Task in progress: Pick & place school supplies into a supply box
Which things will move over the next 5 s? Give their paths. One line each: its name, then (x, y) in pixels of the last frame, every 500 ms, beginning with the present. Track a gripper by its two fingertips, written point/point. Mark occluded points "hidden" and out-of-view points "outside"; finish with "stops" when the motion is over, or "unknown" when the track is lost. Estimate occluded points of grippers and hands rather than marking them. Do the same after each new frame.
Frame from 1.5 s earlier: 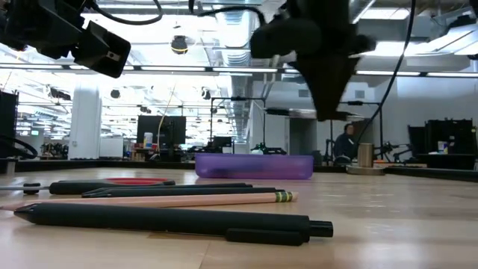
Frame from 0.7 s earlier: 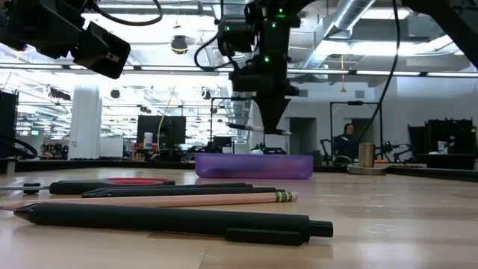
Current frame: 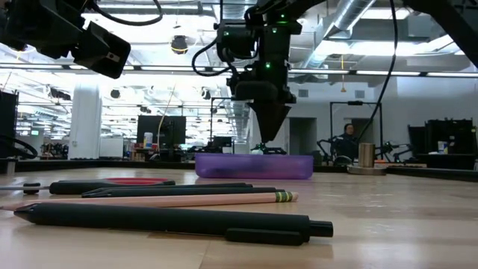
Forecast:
robot's left gripper: (106, 49)/(83, 38) (106, 49)/(83, 38) (106, 49)/(83, 38) (112, 52)/(91, 42) stops
robot's right gripper: (265, 142)/(270, 140) (299, 138)/(301, 136) (264, 115)/(269, 119) (157, 59)/(180, 88) (142, 43)/(171, 80) (159, 64)/(187, 97) (152, 153)/(183, 169) (149, 145)/(179, 160) (188, 169)/(212, 177) (242, 214)/(256, 212) outside

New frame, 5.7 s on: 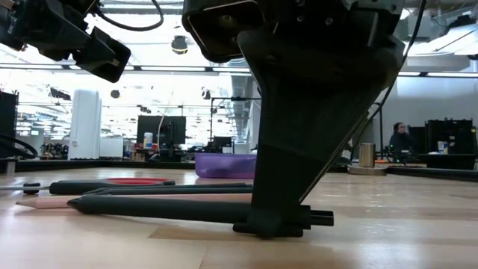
black click pen: (200, 211) (211, 217) (280, 222) (273, 187) (266, 49) (235, 75) (251, 112) (257, 135) (262, 159) stops
robot's right gripper: outside outside (396, 238)/(395, 238) (378, 197)/(377, 197) (323, 59)/(323, 59) (270, 81)/(270, 81) (273, 110)/(273, 110) (278, 132)/(278, 132) (281, 141)/(282, 141) (321, 134)/(321, 133) (332, 109)/(331, 108)

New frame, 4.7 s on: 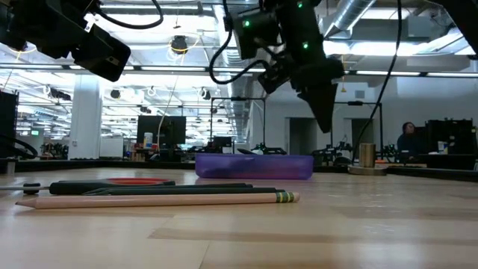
robot's left gripper: (109, 50)/(88, 38) (110, 48)/(89, 34) (113, 42)/(93, 28) (127, 61)/(107, 48) (181, 32)/(168, 20) (199, 62)/(189, 51) (202, 92)/(196, 79) (197, 101)/(192, 89) (197, 82)/(193, 70) (224, 135)/(223, 128) (223, 145)/(224, 143)
robot's right gripper: (327, 131)/(326, 130) (328, 74)/(328, 73) outside (354, 46)/(356, 45) (332, 74)/(333, 73) (286, 33)/(286, 33) (330, 100)/(330, 100) (354, 82)/(354, 82) (343, 123)/(343, 123) (338, 137)/(338, 137) (356, 143)/(356, 143)

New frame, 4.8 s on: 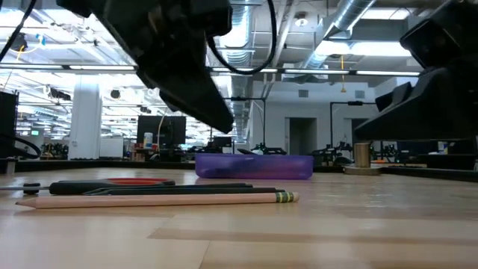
black click pen: (167, 189) (167, 189) (167, 189) (167, 189) (167, 189) (170, 190) (175, 190) (190, 189) stops
robot's left gripper: (233, 131)/(233, 126) (227, 138)/(231, 134) (247, 156)/(254, 154) (230, 169)/(237, 170) (230, 168)/(236, 168) (229, 178)/(235, 178) (236, 204)/(243, 207) (250, 199)/(252, 199) (258, 177)/(258, 177) (274, 146)/(275, 146) (265, 156)/(268, 158)
robot's right gripper: (355, 140)/(355, 140) (357, 143)/(357, 143) (358, 147)/(358, 147) (361, 152)/(361, 152) (361, 152)/(361, 152) (361, 151)/(361, 151) (363, 158)/(363, 158) (363, 160)/(363, 160) (364, 161)/(363, 161) (367, 162)/(367, 162) (367, 163)/(367, 163)

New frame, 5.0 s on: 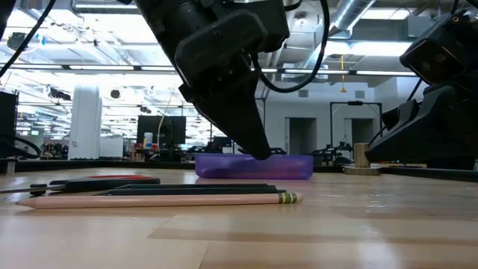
black click pen: (187, 188) (187, 188) (187, 188) (190, 188) (200, 187) (209, 186) (209, 186) (209, 186) (203, 187) (208, 186) (212, 186)
robot's left gripper: (265, 156)/(268, 158) (241, 181)/(247, 187) (247, 186)/(254, 191) (248, 211)/(253, 217) (259, 205)/(260, 207) (272, 173)/(272, 174) (283, 168)/(283, 168) (270, 171)/(273, 175) (241, 210)/(243, 217) (250, 208)/(251, 209) (269, 183)/(269, 183)
robot's right gripper: (367, 163)/(367, 163) (368, 164)/(368, 164) (368, 164)/(368, 164) (369, 167)/(369, 167) (369, 169)/(369, 169) (369, 169)/(369, 169) (369, 169)/(369, 169) (370, 170)/(370, 170) (371, 174)/(371, 174) stops

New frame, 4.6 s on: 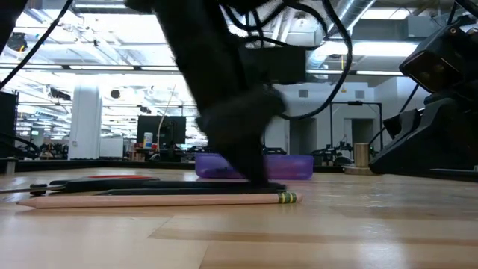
black click pen: (209, 186) (213, 186) (216, 186) (220, 185) (220, 185) (220, 185) (220, 185) (228, 181) (232, 168) (248, 133) (247, 148)
robot's left gripper: (257, 202)/(258, 203) (269, 183)/(270, 183) (272, 179)/(272, 179) (278, 160)/(278, 160) (269, 172)/(273, 179) (252, 192)/(256, 203) (244, 218)/(245, 220) (269, 191)/(269, 192) (274, 170)/(274, 171) (272, 143)/(272, 143) (273, 133)/(273, 135)
robot's right gripper: (371, 174)/(371, 174) (372, 175)/(372, 175) (372, 175)/(372, 175) (375, 177)/(375, 177) (376, 178)/(376, 178) (381, 178)/(381, 178) stops

